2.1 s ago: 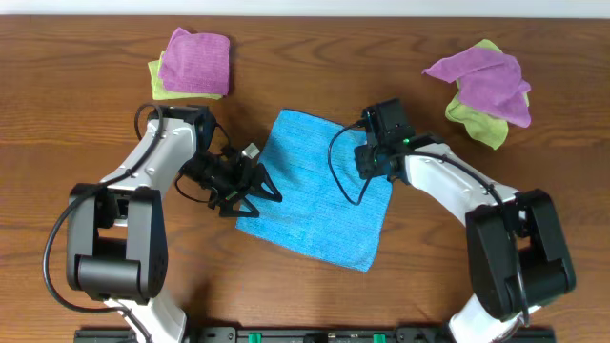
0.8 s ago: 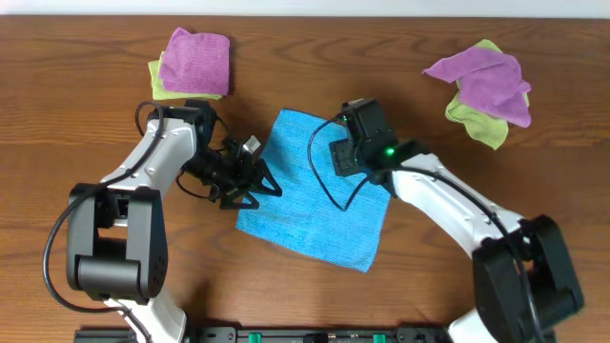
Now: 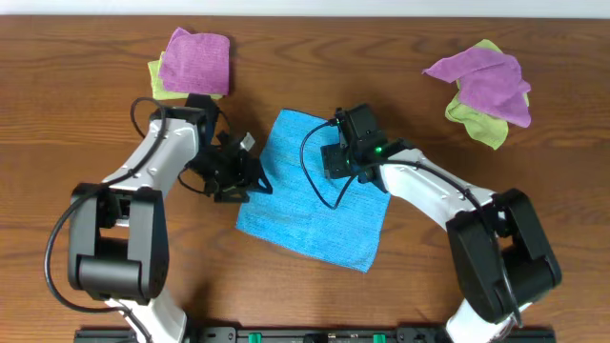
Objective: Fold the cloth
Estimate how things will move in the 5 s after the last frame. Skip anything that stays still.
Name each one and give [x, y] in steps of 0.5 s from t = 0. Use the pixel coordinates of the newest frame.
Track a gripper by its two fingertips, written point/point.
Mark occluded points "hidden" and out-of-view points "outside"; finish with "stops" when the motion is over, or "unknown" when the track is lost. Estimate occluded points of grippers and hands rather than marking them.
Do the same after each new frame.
blue cloth: [320, 190] [320, 190] [321, 189] [329, 187] [347, 180] [347, 180] [347, 180] [347, 180] [350, 180] [357, 182] [356, 183]
robot's left gripper: [252, 198]/[272, 192] [266, 198]/[283, 195] [264, 199]/[282, 195] [264, 200]/[282, 196] [263, 200]/[281, 196] [280, 190]/[282, 190] [288, 197]/[289, 197] stops
robot's right gripper: [324, 159]/[350, 154] [324, 160]/[351, 156] [326, 163]/[353, 159] [352, 165]/[380, 161] [377, 156]/[408, 152] [365, 156]/[397, 153] [354, 155]/[387, 152] [359, 149]/[392, 147] [360, 154]/[391, 152] [393, 155]/[426, 154] [416, 159]/[449, 157]

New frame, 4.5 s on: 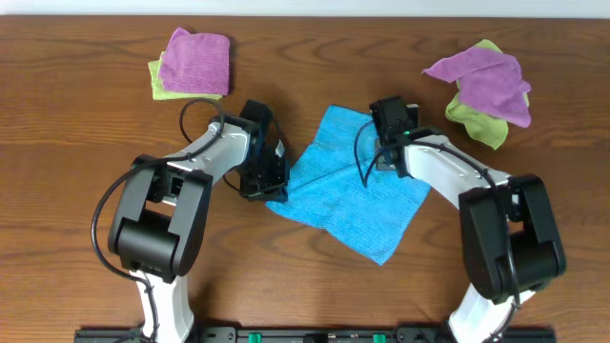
blue cloth: [357, 182] [356, 183] [355, 184] [349, 186] [333, 193] stops
robot's left gripper: [285, 200]/[286, 200] [285, 200]/[286, 200] [285, 200]/[286, 200] [280, 206]/[281, 206] [264, 219]/[265, 219] [260, 220]/[268, 218] [233, 204]/[256, 196] [216, 199]/[239, 190] [217, 210]/[240, 200] [226, 215]/[249, 204] [239, 213]/[259, 202]
robot's right gripper: [393, 155]/[426, 154] [416, 159]/[449, 157] [445, 158]/[479, 156] [425, 149]/[469, 157] [397, 216]/[441, 229] [375, 249]/[406, 269] [365, 247]/[387, 270] [354, 253]/[375, 274] [345, 255]/[364, 273] [360, 264]/[360, 264] [360, 261]/[360, 261]

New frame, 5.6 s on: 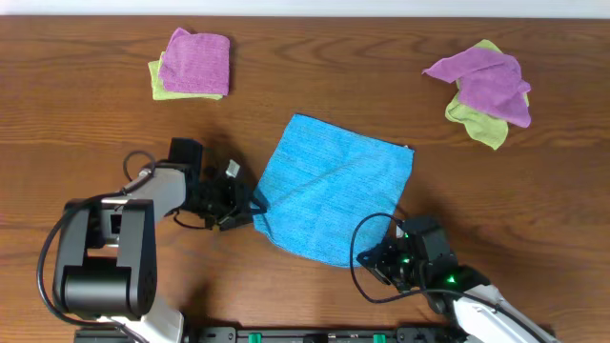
blue cloth: [332, 193] [331, 191] [332, 190] [335, 194] [335, 184] [337, 165] stops
robot's left gripper: [255, 218]/[266, 211] [266, 228]/[267, 227] [268, 241]/[269, 241] [280, 242]/[281, 241] [277, 223]/[278, 223] [276, 178]/[277, 177] [274, 158]/[274, 157] [277, 151]/[277, 151] [283, 136]/[284, 136] [283, 141]/[284, 139] [267, 142]/[279, 133]
robot's right gripper: [360, 259]/[360, 259] [363, 250]/[363, 250] [389, 240]/[389, 240] [396, 251]/[396, 251] [403, 221]/[403, 221] [402, 188]/[402, 188] [400, 178]/[400, 178] [400, 170]/[400, 170] [403, 162]/[403, 162] [401, 164]/[402, 164] [396, 162]/[418, 170]

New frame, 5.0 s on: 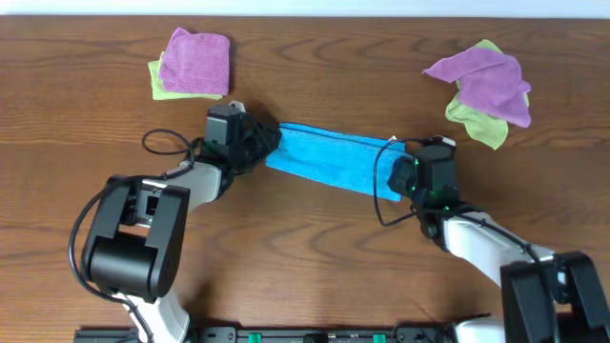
blue cloth: [338, 160] [338, 160] [338, 160] [338, 160] [338, 160] [337, 158] [336, 160] [338, 162] [330, 160] [321, 156] [311, 153]
robot's left gripper: [267, 142]/[279, 133] [249, 128]/[264, 116] [290, 125]/[291, 125] [289, 142]/[289, 142] [289, 142]/[289, 142] [289, 142]/[289, 142] [289, 144]/[290, 143] [294, 148]/[294, 147] [293, 153]/[293, 153] [288, 149]/[289, 149] [259, 142]/[259, 141]
robot's right gripper: [396, 162]/[418, 170] [401, 169]/[430, 184] [393, 176]/[420, 202] [389, 173]/[413, 203] [384, 171]/[405, 200] [381, 156]/[394, 175] [387, 168]/[387, 168] [388, 161]/[388, 161] [381, 146]/[381, 146] [357, 135]/[357, 135] [322, 136]/[322, 136]

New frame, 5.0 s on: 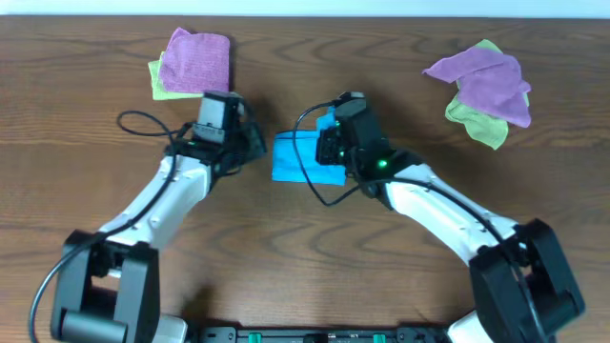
robot's left gripper: [259, 142]/[259, 141] [235, 146]/[236, 146] [234, 146]/[235, 146] [234, 146]/[235, 146] [231, 141]/[232, 140] [230, 141]/[231, 141] [216, 146]/[217, 146] [210, 142]/[213, 140] [209, 142]/[213, 140] [195, 143]/[205, 136] [183, 147]/[207, 132]
robot's right gripper: [322, 136]/[322, 136] [304, 143]/[304, 143] [298, 149]/[298, 149] [288, 152]/[291, 151] [269, 155]/[287, 152] [252, 162]/[272, 157] [255, 142]/[280, 139] [272, 158]/[298, 155] [248, 179]/[274, 173] [248, 189]/[275, 182] [238, 176]/[277, 161]

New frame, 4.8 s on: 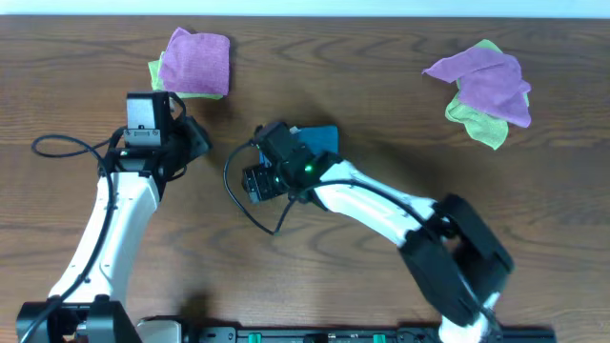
blue cloth: [303, 156] [303, 156] [303, 156] [303, 156] [303, 156] [303, 156] [304, 156] [307, 154] [303, 139] [270, 65] [237, 19]
robot's left gripper: [187, 142]/[205, 131] [176, 154]/[212, 131] [189, 165]/[223, 142] [200, 173]/[231, 148] [217, 193]/[241, 166] [252, 195]/[271, 168] [271, 183]/[285, 156] [284, 173]/[290, 163] [292, 152]/[292, 151] [259, 53]/[260, 52] [216, 20]/[216, 19]
robot's right gripper: [241, 182]/[270, 173] [273, 181]/[317, 161] [373, 209]/[423, 194] [417, 237]/[465, 240] [423, 234]/[471, 240] stops

